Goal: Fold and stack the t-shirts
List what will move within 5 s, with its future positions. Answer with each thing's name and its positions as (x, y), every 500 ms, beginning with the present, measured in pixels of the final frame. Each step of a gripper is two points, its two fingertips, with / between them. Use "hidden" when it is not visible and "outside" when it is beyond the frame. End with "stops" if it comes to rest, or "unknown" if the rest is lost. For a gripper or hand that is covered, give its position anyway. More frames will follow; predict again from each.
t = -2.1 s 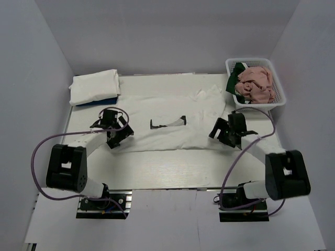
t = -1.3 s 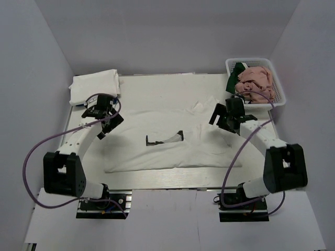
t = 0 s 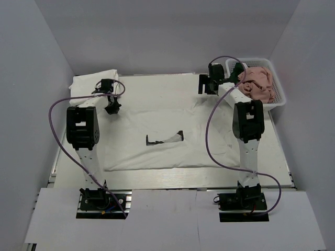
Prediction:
white t-shirt with dark print: (172, 139) (172, 139) (172, 140) (172, 142) (172, 146) (172, 149) (172, 149) (171, 151) (169, 155) stops
robot's left gripper: (117, 112)/(117, 112) (117, 113)/(117, 113) (115, 117)/(115, 117) (110, 125)/(110, 125) (106, 125)/(106, 125) (96, 153)/(107, 140) (109, 141)/(121, 128) (110, 149)/(123, 137) (106, 150)/(119, 139) (101, 150)/(113, 139) (101, 150)/(113, 139)
robot's right gripper: (202, 92)/(216, 92) (207, 97)/(208, 97) (211, 96)/(211, 96) (221, 113)/(221, 113) (230, 120)/(230, 120) (221, 142)/(237, 147) (200, 128)/(214, 130) (191, 145)/(203, 146) (188, 158)/(199, 155) (184, 167)/(192, 159) (193, 154)/(208, 152)

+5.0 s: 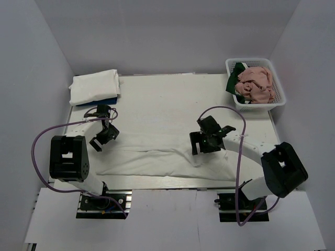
white t-shirt with dark print: (167, 156) (167, 156) (167, 156) (167, 156) (167, 156) (167, 156) (168, 156) (168, 153) (167, 143) (168, 141) (169, 140)
robot's left gripper: (101, 150)/(113, 139) (101, 147)/(113, 136) (101, 147)/(114, 136) (101, 146)/(114, 135) (101, 145)/(114, 134) (101, 144)/(114, 134) (118, 132)/(130, 122) (120, 147)/(133, 138) (132, 150)/(144, 141) (140, 158)/(156, 152) (144, 162)/(161, 165)
robot's right gripper: (193, 153)/(208, 151) (187, 170)/(198, 166) (184, 159)/(195, 152) (178, 155)/(188, 149) (179, 148)/(179, 148) (170, 151)/(184, 143) (194, 152)/(210, 150) (196, 148)/(211, 148) (188, 114)/(202, 112) (181, 100)/(194, 97) (188, 110)/(202, 109)

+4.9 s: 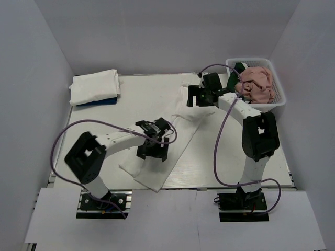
white t-shirt with dark print: (169, 140) (170, 141) (183, 125) (184, 124) (185, 123) (185, 123) (185, 124) (184, 124) (184, 116) (184, 108) (184, 105)
robot's left gripper: (145, 158)/(162, 160) (148, 162)/(164, 169) (176, 153)/(192, 158) (165, 154)/(183, 158) (149, 162)/(165, 162) (157, 167)/(162, 167) (161, 168)/(161, 168) (160, 166)/(160, 166) (163, 128)/(163, 128) (166, 109)/(166, 109) (165, 104)/(165, 104)
robot's right gripper: (187, 105)/(201, 104) (184, 108)/(197, 107) (180, 88)/(192, 88) (183, 88)/(196, 86) (197, 140)/(211, 141) (198, 167)/(212, 169) (201, 175)/(201, 175) (198, 166)/(198, 166) (198, 127)/(198, 127) (199, 111)/(199, 111) (199, 110)/(199, 110)

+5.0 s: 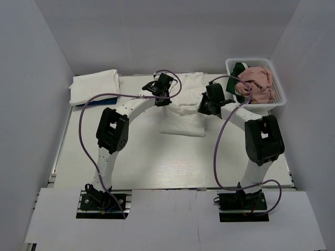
white t-shirt with dark print: (184, 105) (184, 105) (184, 105) (184, 105) (184, 105) (184, 105) (180, 119) (179, 121) (179, 120) (179, 111) (178, 110)
robot's left gripper: (165, 104)/(165, 104) (151, 104)/(167, 103) (134, 127)/(151, 124) (150, 134)/(163, 133) (160, 131)/(165, 131) (164, 131)/(164, 131) (160, 139)/(160, 139) (159, 123)/(159, 123) (158, 107)/(158, 107) (158, 93)/(158, 93) (150, 94)/(163, 93)
robot's right gripper: (199, 110)/(199, 110) (185, 108)/(197, 110) (167, 101)/(178, 102) (188, 100)/(201, 102) (198, 136)/(211, 139) (200, 134)/(200, 134) (201, 142)/(201, 142) (202, 129)/(202, 129) (201, 113)/(201, 113) (197, 94)/(197, 94) (190, 89)/(201, 93)

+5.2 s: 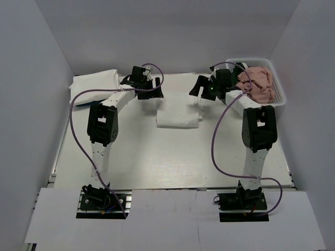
white t-shirt with dark print: (178, 110) (178, 110) (179, 110) (176, 109) (160, 104) (132, 93) (114, 81) (106, 81) (100, 85) (95, 86) (94, 86)
robot's left gripper: (150, 98)/(164, 97) (153, 104)/(166, 102) (155, 108)/(167, 107) (166, 109)/(166, 109) (149, 92)/(150, 92) (125, 77)/(126, 78) (107, 65)/(107, 65) (95, 71)/(95, 71) (80, 79)/(80, 79) (69, 83)/(85, 83) (68, 70)/(84, 64)
robot's right gripper: (190, 93)/(201, 96) (184, 109)/(192, 111) (186, 114)/(194, 117) (189, 103)/(198, 104) (196, 105)/(207, 105) (197, 105)/(210, 105) (197, 107)/(209, 106) (197, 108)/(209, 107) (195, 103)/(207, 104) (195, 103)/(207, 103) (197, 105)/(209, 105)

